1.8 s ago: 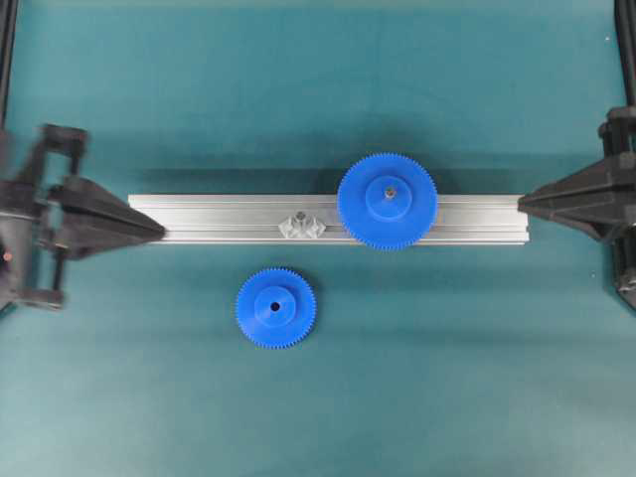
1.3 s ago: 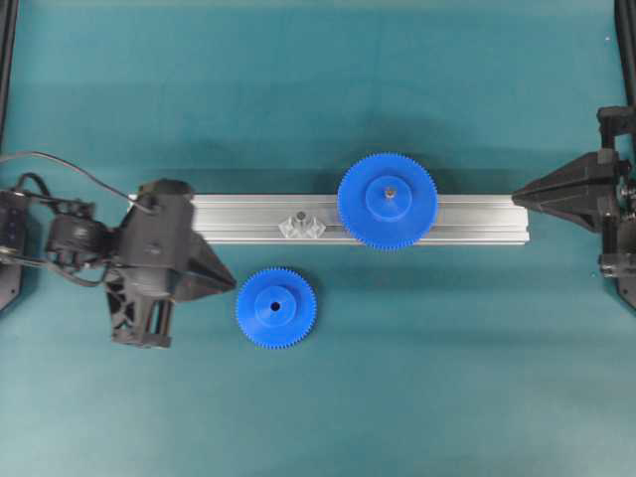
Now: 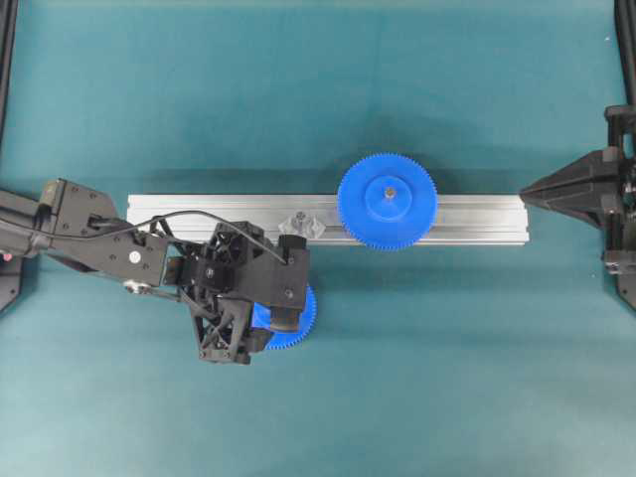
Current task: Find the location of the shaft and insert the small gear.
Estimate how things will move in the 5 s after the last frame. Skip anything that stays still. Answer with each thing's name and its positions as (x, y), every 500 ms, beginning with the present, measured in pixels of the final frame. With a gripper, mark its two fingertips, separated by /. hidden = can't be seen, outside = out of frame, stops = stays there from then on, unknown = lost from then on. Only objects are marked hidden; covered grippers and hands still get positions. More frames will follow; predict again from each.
small blue gear: (276, 308) (276, 308) (276, 308) (280, 308) (287, 281) (293, 247) (297, 229) (302, 219) stops
left gripper: (277, 280)/(272, 335) (278, 284)/(274, 331) (277, 286)/(273, 329) (281, 286)/(277, 329) (287, 258)/(284, 300) (293, 223)/(290, 265) (298, 204)/(294, 246) (302, 195)/(299, 237) stops

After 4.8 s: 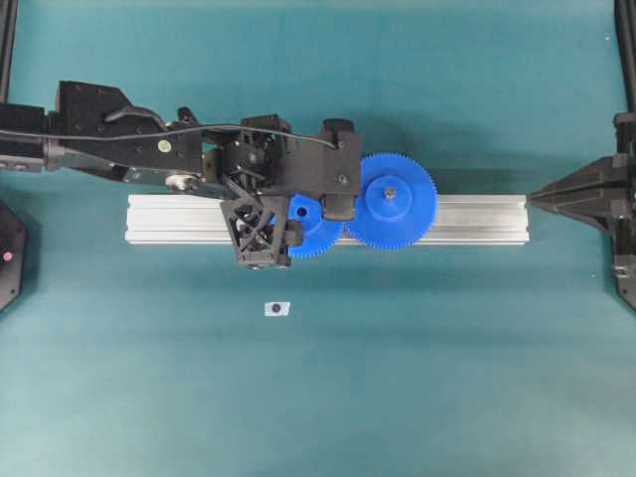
left gripper: (304, 193)/(302, 235) (305, 193)/(303, 235) (305, 193)/(303, 235) (307, 185)/(306, 239) (312, 173)/(313, 220) (310, 172)/(311, 207) (306, 171)/(306, 209) (302, 169)/(301, 212) (286, 177)/(285, 226) (269, 185)/(270, 240) (259, 193)/(260, 250)

